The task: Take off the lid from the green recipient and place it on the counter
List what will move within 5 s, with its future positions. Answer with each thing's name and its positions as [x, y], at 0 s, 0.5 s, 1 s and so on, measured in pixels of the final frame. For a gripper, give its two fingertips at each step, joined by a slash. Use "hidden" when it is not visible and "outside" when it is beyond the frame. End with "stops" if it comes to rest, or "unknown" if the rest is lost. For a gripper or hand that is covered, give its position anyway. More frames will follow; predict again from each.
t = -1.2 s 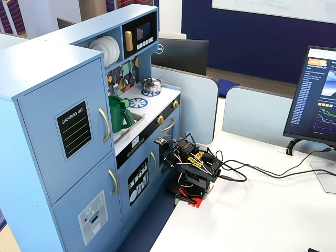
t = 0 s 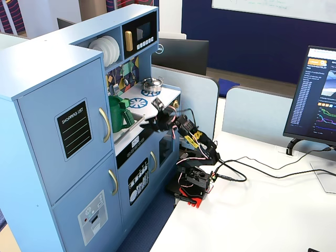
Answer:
green lid: [116, 102] [116, 102] [116, 102] [116, 102] [116, 102] [116, 102] [115, 97] [128, 91] [141, 90] [145, 99] [146, 105]
black gripper: [140, 125]/[145, 120] [128, 116]/[138, 106] [122, 112]/[131, 102] [117, 109]/[126, 99] [116, 108]/[125, 99] [118, 106]/[124, 100] [118, 102]/[123, 97] [133, 96]/[137, 92] [145, 95]/[149, 92] [149, 103]/[152, 100] [147, 109]/[153, 105]

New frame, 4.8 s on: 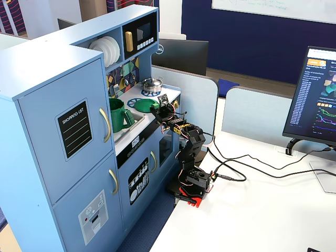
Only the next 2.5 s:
black gripper: [150, 109]/[153, 106] [142, 109]/[153, 104] [143, 111]/[152, 107] [151, 151]/[151, 149] [156, 169]/[155, 166] [164, 174]/[162, 172]

